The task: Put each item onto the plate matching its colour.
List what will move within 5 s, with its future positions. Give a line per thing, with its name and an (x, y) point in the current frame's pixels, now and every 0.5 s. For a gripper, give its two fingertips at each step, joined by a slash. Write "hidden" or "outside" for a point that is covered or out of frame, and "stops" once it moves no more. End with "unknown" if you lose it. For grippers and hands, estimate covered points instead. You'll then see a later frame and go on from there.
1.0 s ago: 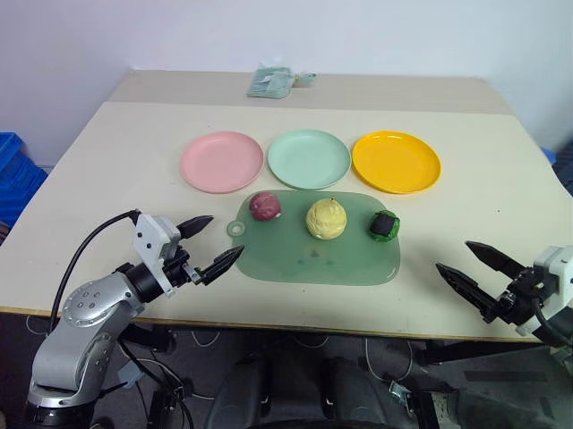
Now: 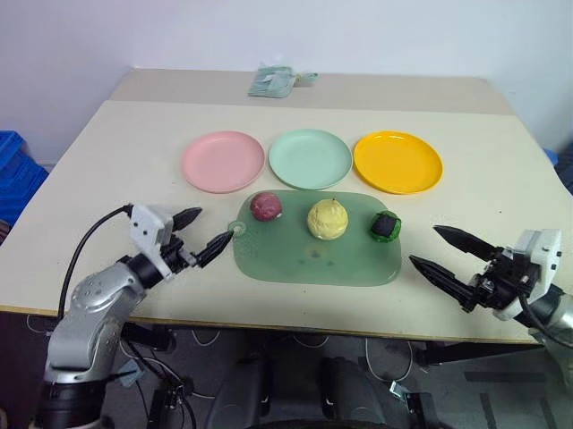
purple-red onion: (265, 206) (265, 206) (261, 203) (212, 153) (224, 174) (212, 171) (214, 172) (211, 172) (206, 173) stops
pale yellow cabbage: (327, 219) (327, 219) (327, 219) (327, 219) (327, 219) (323, 212) (320, 210) (319, 209) (323, 184) (390, 147) (388, 160)
left gripper: (202, 208)/(234, 231) (243, 198)/(274, 214) (250, 196)/(271, 206) (200, 150)/(222, 149) (206, 162)/(241, 157) (233, 220)/(253, 258) (239, 237)/(256, 280) (244, 246)/(261, 290) (248, 243)/(267, 287) (250, 236)/(272, 279) (255, 236)/(276, 281)
right gripper: (409, 256)/(433, 227) (366, 258)/(380, 221) (364, 257)/(379, 220) (360, 250)/(378, 216) (348, 234)/(370, 200) (308, 226)/(328, 198) (304, 217)/(324, 190) (302, 212)/(322, 186) (307, 183)/(329, 163) (362, 142)/(387, 132) (365, 147)/(398, 132)

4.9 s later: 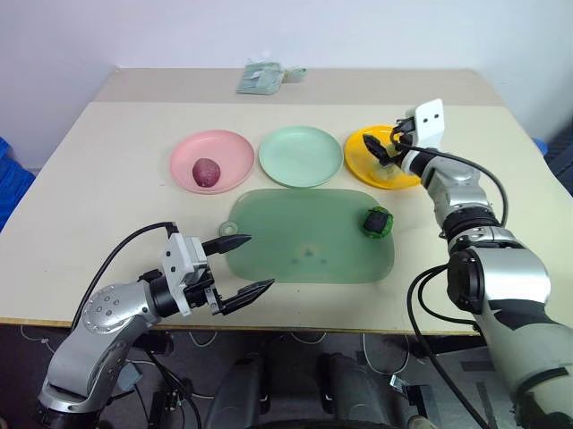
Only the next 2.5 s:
green and black vegetable: (376, 222) (376, 222) (371, 212) (341, 166) (309, 158) (290, 153)
left gripper: (252, 236)/(275, 280) (264, 238)/(281, 284) (265, 238)/(282, 285) (260, 241)/(280, 285) (258, 237)/(281, 279) (247, 225)/(276, 261)
right gripper: (363, 135)/(397, 122) (375, 195)/(404, 173) (355, 222)/(381, 204) (332, 175)/(354, 166) (314, 155)/(341, 137) (320, 169)/(347, 144)

